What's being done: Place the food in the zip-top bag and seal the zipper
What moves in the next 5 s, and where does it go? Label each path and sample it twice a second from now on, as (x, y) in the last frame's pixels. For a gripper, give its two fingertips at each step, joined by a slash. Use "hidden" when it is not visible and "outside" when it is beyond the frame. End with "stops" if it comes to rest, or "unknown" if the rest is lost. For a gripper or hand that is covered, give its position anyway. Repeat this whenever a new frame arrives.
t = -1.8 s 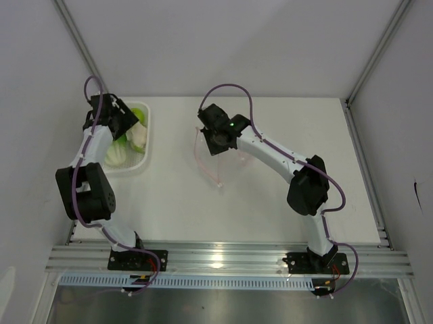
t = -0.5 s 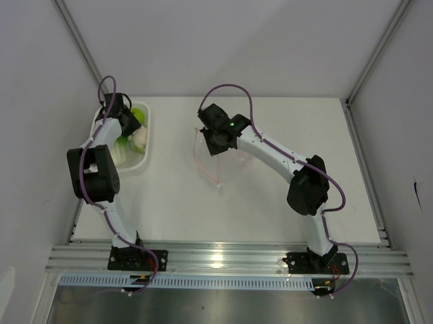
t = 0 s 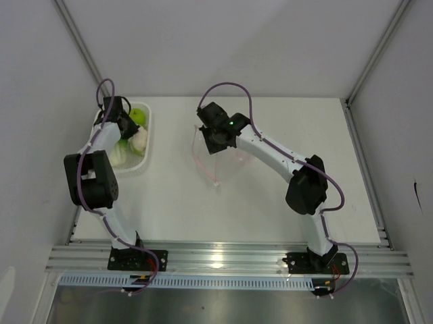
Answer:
white cauliflower: (137, 140) (164, 145) (190, 149) (199, 163) (200, 162) (200, 152) (199, 143) (204, 149) (207, 159) (212, 165) (221, 172)
clear zip-top bag with pink zipper: (221, 156) (224, 153) (228, 150) (227, 155) (225, 160) (225, 152) (217, 140) (231, 152) (239, 163) (240, 166) (247, 169)
robot's left gripper: (135, 133)/(136, 132) (131, 119)/(132, 118) (179, 142)/(180, 142) (193, 162)/(193, 162) (190, 160)/(191, 160) (195, 151)/(195, 151) (192, 144)/(192, 144) (197, 147)/(198, 147) (203, 154)/(204, 154) (201, 156)/(202, 156) (217, 162)/(218, 162)
robot's right gripper: (213, 151)/(213, 151) (217, 148)/(217, 148) (218, 147)/(218, 147) (217, 156)/(217, 156) (213, 158)/(213, 158) (210, 148)/(210, 148) (205, 139)/(205, 139) (212, 137)/(212, 137) (200, 143)/(200, 143) (216, 157)/(216, 157) (214, 158)/(214, 158)

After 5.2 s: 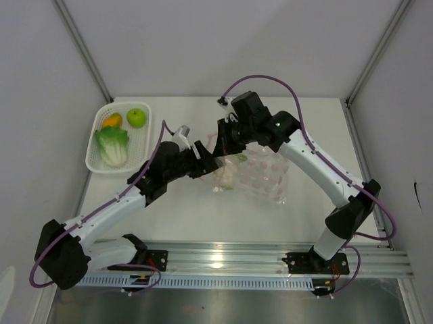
white cauliflower: (227, 173) (221, 175) (222, 175) (224, 177) (234, 191) (247, 171) (255, 169) (255, 169) (252, 167) (248, 167) (247, 165)
clear zip-top bag with pink zipper: (249, 170) (240, 169) (240, 169) (238, 169) (235, 169) (243, 162) (242, 158) (242, 158) (237, 161) (234, 165) (233, 167)
robot's left gripper: (214, 166)/(224, 162) (197, 161)/(215, 161) (193, 169)/(204, 168) (211, 175)/(211, 175) (240, 151)/(240, 151) (220, 161)/(220, 161) (192, 150)/(209, 154) (143, 146)/(163, 136) (113, 150)/(134, 139) (105, 153)/(125, 142) (113, 166)/(131, 155)
robot's right gripper: (213, 155)/(213, 155) (220, 159)/(220, 159) (221, 158)/(221, 158) (223, 158)/(223, 158) (242, 144)/(242, 144) (247, 148)/(247, 148) (237, 148)/(237, 148) (233, 148)/(233, 148) (224, 153)/(224, 153) (220, 158)/(220, 158) (220, 159)/(220, 159)

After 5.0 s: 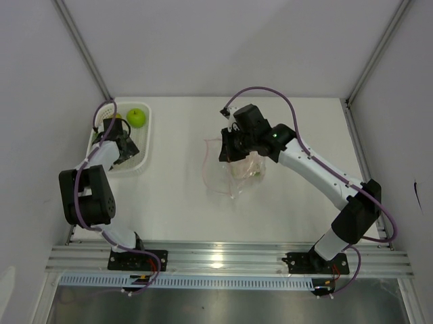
white cauliflower: (247, 165) (245, 166) (245, 166) (245, 166) (244, 166) (241, 167) (234, 172) (230, 176) (229, 177) (228, 178) (232, 178)
green lettuce head: (113, 145) (112, 147) (114, 148) (118, 139) (123, 128) (140, 123) (181, 131) (206, 136) (199, 136) (199, 135) (203, 137)
clear zip-top bag with pink zipper: (233, 167) (233, 168) (233, 168) (233, 167) (234, 165) (232, 165) (226, 168) (223, 170) (225, 170) (226, 167) (230, 169)
robot's left gripper: (113, 167)/(131, 156) (108, 167)/(125, 155) (110, 159)/(121, 153) (113, 156)/(118, 153) (111, 141)/(116, 137) (152, 136)/(155, 135) (190, 143)/(191, 147) (201, 155)/(203, 159) (197, 155)/(201, 158) (197, 152)/(202, 154) (201, 157)/(206, 158)
robot's right gripper: (220, 159)/(220, 159) (221, 160)/(221, 160) (220, 160)/(220, 160) (220, 160)/(220, 160) (222, 157)/(222, 157) (220, 153)/(220, 153) (214, 154)/(214, 154) (209, 152)/(209, 152) (211, 147)/(211, 147) (215, 140)/(215, 140) (215, 141)/(215, 141)

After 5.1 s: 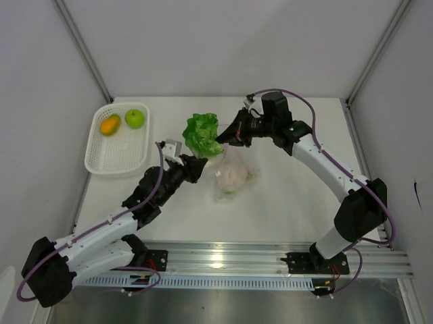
white cauliflower: (232, 178) (236, 188) (241, 198) (241, 192) (241, 190) (239, 191) (238, 191) (239, 190) (240, 188) stops
green lettuce head: (204, 138) (213, 143) (222, 148) (218, 147) (216, 146) (212, 151) (210, 153) (209, 154) (209, 154) (207, 154) (205, 155)
clear zip-top bag with pink zipper: (230, 169) (235, 177) (239, 185) (239, 180) (239, 178) (236, 178) stops
robot's left gripper: (201, 157)/(206, 158) (207, 159)/(212, 160) (215, 168)/(221, 171) (201, 163)/(219, 174) (195, 164)/(215, 172) (203, 153)/(216, 166) (183, 164)/(196, 172) (187, 178)/(192, 177) (196, 174)/(202, 172) (201, 174)/(203, 173) (203, 173)/(205, 172)
robot's right gripper: (215, 141)/(215, 141) (219, 146)/(219, 146) (226, 151)/(226, 151) (223, 148)/(223, 148) (223, 148)/(223, 148) (221, 152)/(221, 152) (219, 152)/(219, 152) stops

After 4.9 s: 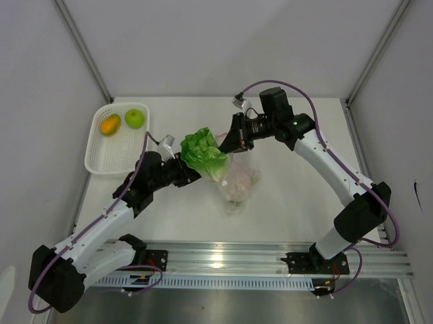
white cauliflower: (239, 186) (246, 187) (252, 189) (253, 190) (254, 189) (257, 190) (260, 190) (257, 190) (254, 189) (252, 167) (267, 162)
green lettuce head: (204, 155) (207, 156) (210, 155) (216, 155) (231, 152) (212, 162) (184, 171) stops
clear zip-top bag with pink zipper: (235, 176) (241, 176) (246, 177) (248, 179) (252, 178) (256, 178) (258, 175) (254, 174) (250, 170) (254, 155) (263, 151)
robot's left gripper: (203, 173)/(205, 172) (205, 175)/(212, 173) (217, 172)/(220, 171) (216, 171)/(216, 171) (214, 152)/(214, 152) (209, 171)/(218, 172) (202, 170)/(219, 170) (221, 163)/(235, 164) (231, 160)/(231, 160) (228, 131)/(228, 131) (242, 144)/(242, 144)
robot's right gripper: (217, 153)/(217, 153) (215, 154)/(215, 154) (213, 153)/(213, 153) (218, 154)/(218, 154) (242, 153)/(242, 153) (244, 154)/(244, 154) (242, 154)/(242, 154) (238, 152)/(238, 152) (245, 147)/(245, 147) (270, 124)/(270, 124) (286, 125)/(286, 125)

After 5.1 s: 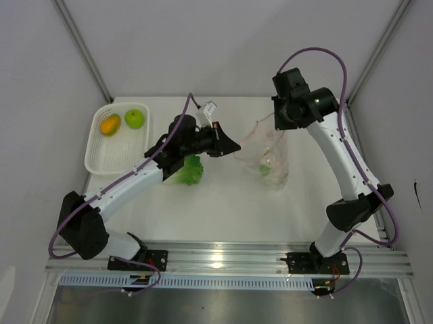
white cauliflower: (272, 165) (274, 170) (277, 170) (277, 170) (277, 170) (276, 170) (276, 170) (275, 170) (270, 172) (259, 174) (253, 175)
green lettuce head: (182, 171) (182, 171) (182, 171) (182, 171) (182, 171) (182, 171) (179, 165) (179, 141) (193, 140) (202, 141) (204, 138)
clear zip-top bag with pink zipper: (265, 153) (261, 164) (261, 165) (261, 165) (261, 167) (259, 167) (259, 167) (258, 167) (255, 164) (248, 167) (241, 166)
robot's left gripper: (240, 147)/(240, 147) (216, 157)/(225, 157) (188, 155)/(207, 149) (178, 161)/(199, 155) (172, 147)/(191, 160) (181, 158)/(193, 175) (179, 157)/(184, 163) (178, 136)/(178, 136) (192, 142)/(192, 142) (199, 140)/(199, 140) (200, 139)/(201, 139)
robot's right gripper: (281, 127)/(281, 127) (252, 148)/(252, 148) (250, 149)/(250, 149) (251, 151)/(251, 151) (247, 155)/(247, 155) (242, 155)/(242, 155) (243, 155)/(243, 155) (243, 154)/(243, 154) (237, 152)/(237, 152) (227, 152)/(227, 152) (219, 150)/(219, 150)

